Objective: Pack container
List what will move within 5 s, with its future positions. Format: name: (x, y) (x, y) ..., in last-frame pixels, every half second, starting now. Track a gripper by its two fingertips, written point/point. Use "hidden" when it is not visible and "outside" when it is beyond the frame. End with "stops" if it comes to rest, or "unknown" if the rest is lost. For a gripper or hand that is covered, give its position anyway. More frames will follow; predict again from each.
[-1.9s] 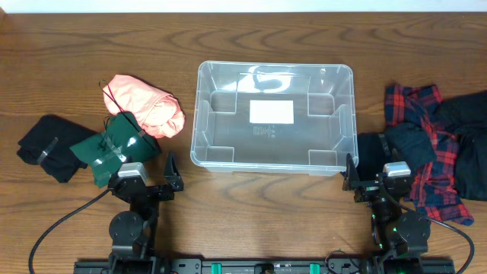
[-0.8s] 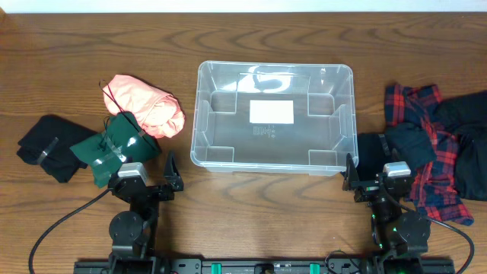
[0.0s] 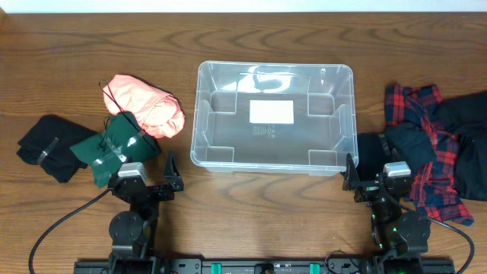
dark navy taped cloth bundle: (391, 151) (389, 152) (388, 153) (387, 154) (387, 153) (387, 152) (399, 141) (396, 148) (393, 152) (393, 150) (393, 147)
robot's left gripper: (132, 156)/(171, 153) (120, 155)/(163, 149) (116, 144)/(160, 136) stops
robot's right gripper: (349, 154)/(392, 150) (373, 146)/(420, 149) (395, 125)/(438, 140) (396, 144)/(426, 166) (396, 151)/(411, 165) (405, 154)/(406, 155) (421, 141)/(422, 142) (414, 142)/(423, 149) (407, 154)/(417, 163) (402, 158)/(407, 163) (403, 157)/(403, 157)

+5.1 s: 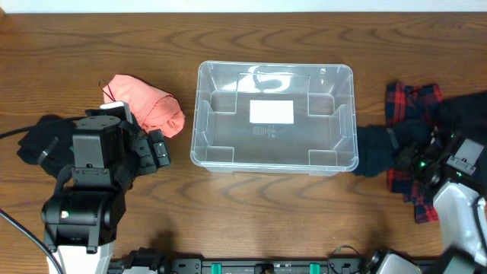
dark navy taped cloth bundle: (393, 147) (384, 82) (306, 109) (306, 128) stops
red plaid shirt: (425, 152) (425, 152) (425, 152) (425, 152) (425, 152) (425, 152) (422, 155) (364, 52) (293, 100) (273, 126) (273, 126)
robot's left gripper: (116, 143)/(160, 135) (116, 143)/(161, 135) (116, 143)/(160, 135) (116, 144)/(161, 136) (118, 143)/(162, 135) (120, 142)/(163, 135) (120, 142)/(163, 135) (95, 153)/(137, 135) (73, 170)/(109, 143) stops
robot's right gripper: (403, 151)/(403, 151) (384, 86)/(384, 86) (301, 116)/(304, 114) (334, 90)/(380, 84) (385, 135)/(425, 145) (390, 139)/(425, 151) (413, 144)/(415, 144) (374, 67)/(377, 66) (287, 108)/(288, 107) (278, 111)/(312, 88) (441, 103)/outside

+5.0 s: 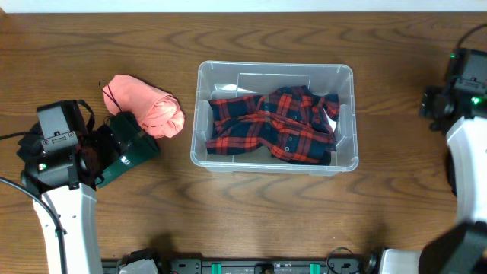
large black garment: (470, 143) (469, 143) (461, 114) (404, 99) (318, 108) (266, 114) stops
robot's left gripper: (75, 169)/(111, 143) (75, 170)/(111, 143) (75, 170)/(111, 143) (75, 170)/(111, 143) (75, 170)/(111, 143) (75, 170)/(111, 143) (75, 170)/(111, 143) (75, 170)/(111, 143) (77, 170)/(112, 144) (85, 186)/(113, 156) (114, 190)/(121, 154)
robot's right gripper: (441, 103)/outside (450, 134)/outside (474, 140)/(475, 141) (388, 51)/(389, 51) (273, 116)/(273, 116) (254, 125)/(285, 100) (295, 88)/(305, 84) (291, 106)/(307, 101) (336, 72)/(384, 67) (354, 86)/(401, 84) (355, 89)/(401, 86)

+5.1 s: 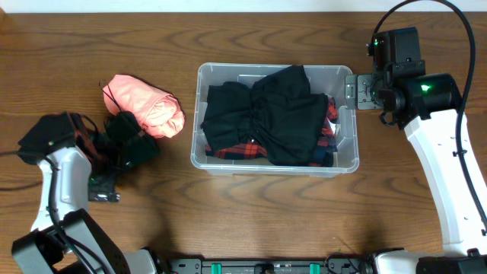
green taped cloth bundle: (118, 148) (119, 136) (117, 118) (206, 101) (290, 118) (328, 127) stops
robot's left gripper: (119, 192)/(123, 157) (121, 160)/(121, 153) (120, 140)/(120, 139) (197, 102)/(198, 101) (280, 124)/(281, 125) (318, 128)/(319, 128) (282, 109)/(309, 126) (301, 106)/(329, 125) (311, 124)/(336, 144) (294, 113)/(324, 135) (313, 94)/(343, 117)
robot's right gripper: (355, 89)/(401, 87) (355, 93)/(401, 90) (368, 89)/(415, 89) (376, 89)/(423, 91) (404, 91)/(453, 102) (402, 92)/(450, 102) stops

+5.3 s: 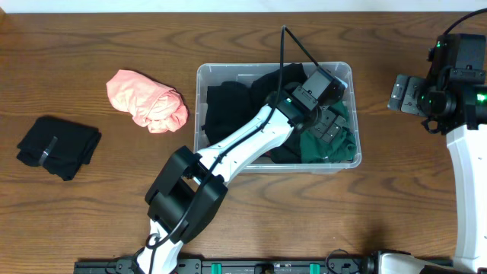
pink cloth bundle: (148, 100) (148, 101) (149, 101) (150, 101) (182, 93) (221, 83) (261, 107) (276, 119) stops
black folded taped cloth: (59, 147) (59, 147) (59, 147) (59, 147) (59, 147) (59, 147) (59, 147) (59, 147) (59, 147) (76, 135) (118, 104)
robot's left gripper: (309, 105)/(337, 126) (290, 94)/(321, 116) (123, 73)/(163, 63) (128, 117)/(150, 93) (149, 104)/(150, 103) (202, 80)/(203, 80) (275, 119)/(279, 121) (199, 85)/(236, 99) (40, 109)/(77, 86) (21, 175)/(39, 141) (62, 149)/(64, 145)

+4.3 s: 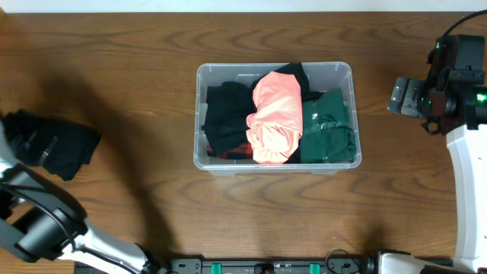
black folded taped cloth: (59, 147) (101, 116) (144, 86) (189, 73) (233, 119) (229, 120) (229, 121) (229, 124) stops
robot's left gripper: (16, 164)/(39, 132) (52, 166)/(66, 137) (71, 126)/(72, 124) (205, 78)/(207, 79) (226, 117)/(235, 119) (183, 76)/(219, 85) (232, 121)/(232, 121) (221, 114)/(238, 116) (108, 90)/(154, 80) (91, 108)/(132, 91) (91, 108)/(132, 91)
robot's right gripper: (400, 96)/(449, 107) (400, 96)/(449, 107) (400, 96)/(449, 107) (400, 96)/(449, 107) (400, 97)/(449, 108) (400, 98)/(449, 109) (400, 98)/(449, 109) (388, 96)/(430, 102) (300, 97)/(311, 91) (277, 121)/(287, 115) (321, 82)/(341, 77)

